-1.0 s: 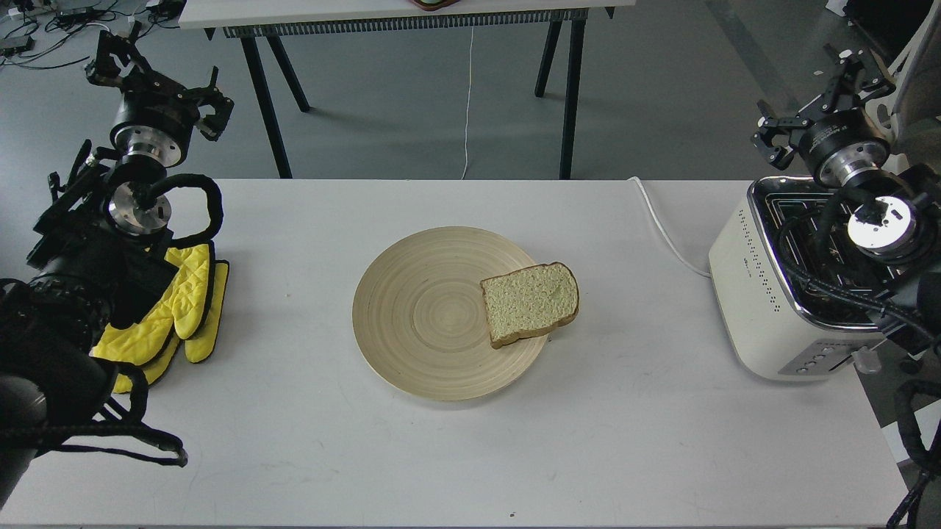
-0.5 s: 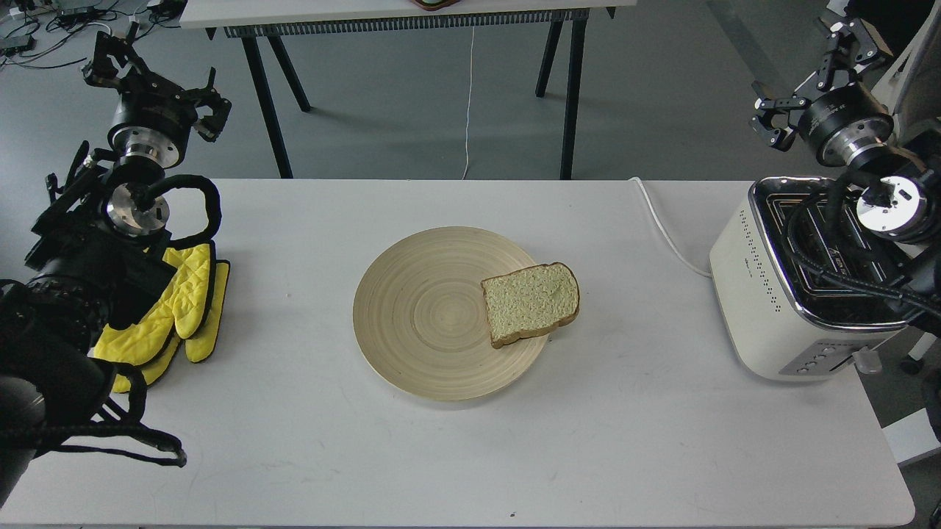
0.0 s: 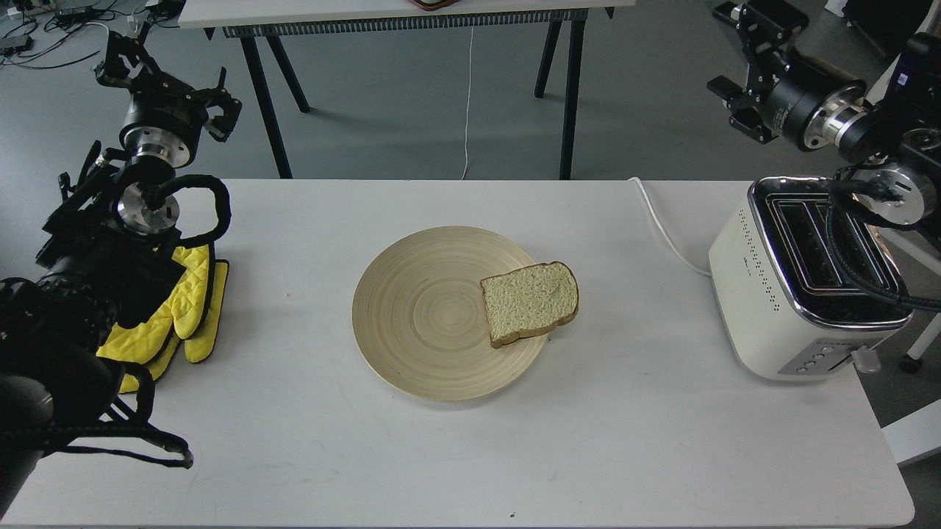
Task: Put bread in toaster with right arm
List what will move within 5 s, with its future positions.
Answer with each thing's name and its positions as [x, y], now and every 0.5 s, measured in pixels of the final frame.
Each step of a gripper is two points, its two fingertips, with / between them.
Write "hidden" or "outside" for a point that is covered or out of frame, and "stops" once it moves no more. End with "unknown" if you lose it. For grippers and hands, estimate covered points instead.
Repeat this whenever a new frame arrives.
slice of bread: [529, 303] [529, 303] [528, 302] [526, 302] [525, 298] [668, 190] [870, 166] [873, 207] [844, 216] [812, 238] [809, 241]
robot's right gripper: [712, 27]/[711, 90] [625, 189]/[654, 221] [585, 278]/[612, 295] [563, 293]/[574, 300] [559, 288]/[559, 288] [702, 175]/[702, 176] [913, 145]/[913, 145] [914, 189]/[915, 189] [880, 198]/[883, 198] [837, 187]/[902, 190] outside/[858, 50]

